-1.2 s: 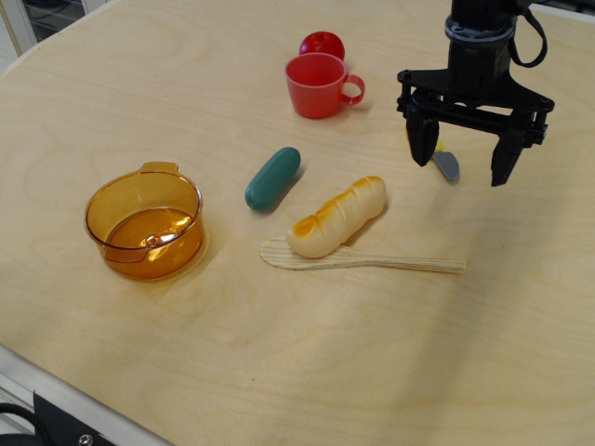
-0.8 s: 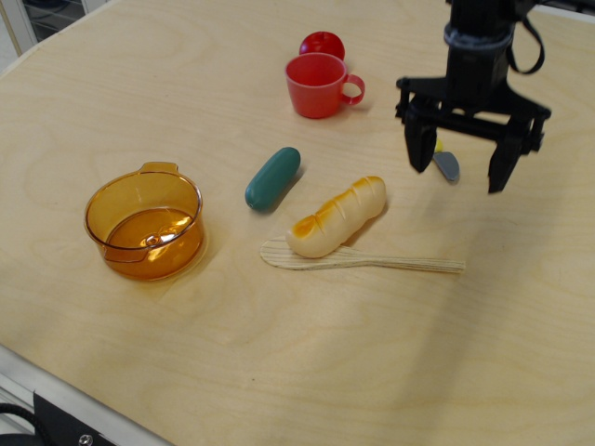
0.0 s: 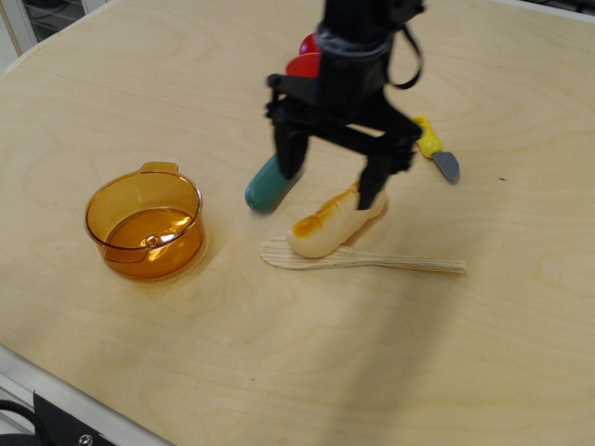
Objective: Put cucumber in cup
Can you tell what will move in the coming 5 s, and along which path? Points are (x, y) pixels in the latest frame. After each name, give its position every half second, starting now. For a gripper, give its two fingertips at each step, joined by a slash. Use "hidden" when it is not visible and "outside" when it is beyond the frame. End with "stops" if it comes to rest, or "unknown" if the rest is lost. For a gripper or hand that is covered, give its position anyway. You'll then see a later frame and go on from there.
green toy cucumber: (272, 178) (272, 178) (272, 178) (272, 178) (272, 178) (271, 181) (293, 125) (307, 85) (311, 73) (313, 80) (314, 84)
black robot gripper: (288, 179)/(362, 210) (215, 170)/(281, 195) (218, 177)/(277, 202) (227, 187)/(279, 209) (241, 199)/(285, 216) (240, 198)/(273, 212) (265, 148)/(297, 157) (281, 109)/(314, 115) (282, 95)/(321, 100) (277, 94)/(328, 102) (274, 94)/(333, 103)

